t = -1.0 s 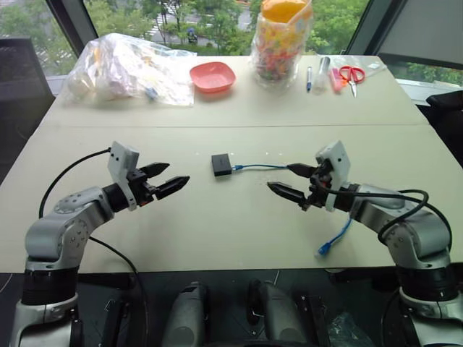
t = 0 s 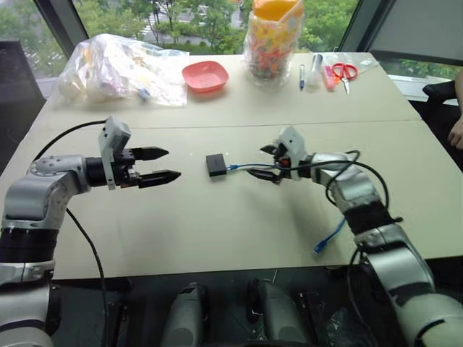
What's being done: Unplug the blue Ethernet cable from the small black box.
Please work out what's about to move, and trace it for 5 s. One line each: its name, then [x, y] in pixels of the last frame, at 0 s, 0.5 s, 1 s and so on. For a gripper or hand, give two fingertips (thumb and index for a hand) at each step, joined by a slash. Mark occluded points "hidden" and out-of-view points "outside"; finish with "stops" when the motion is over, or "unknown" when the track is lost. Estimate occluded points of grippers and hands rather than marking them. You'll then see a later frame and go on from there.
small black box: [216, 165] [213, 166] [228, 149] [221, 137] [215, 129] [211, 123] [224, 130] [224, 128] [223, 128] [227, 129] [231, 129]
blue Ethernet cable: [307, 194] [302, 194] [311, 189] [307, 185] [300, 180] [296, 174] [308, 175] [309, 173] [313, 172] [325, 174] [338, 176]
left gripper: [169, 153]/[182, 174] [162, 166]/[179, 185] [168, 141]/[185, 150] [205, 133]/[212, 137] [215, 123]/[218, 126] [212, 118]/[215, 120] [226, 122]/[229, 124] [226, 120]/[229, 122] [225, 120]/[228, 123] [228, 123]/[231, 126] [231, 125]/[234, 129]
right gripper: [260, 149]/[246, 171] [226, 168]/[224, 176] [239, 153]/[239, 155] [236, 142]/[235, 145] [246, 136]/[238, 146] [253, 131]/[240, 143] [237, 130]/[235, 133] [241, 128]/[238, 131] [244, 129]/[242, 132] [267, 133]/[265, 136] [290, 137]/[288, 140]
human hand: [449, 137]/[452, 145] [441, 137]/[443, 145] [455, 140]/[454, 145] [449, 138]/[451, 145] stops

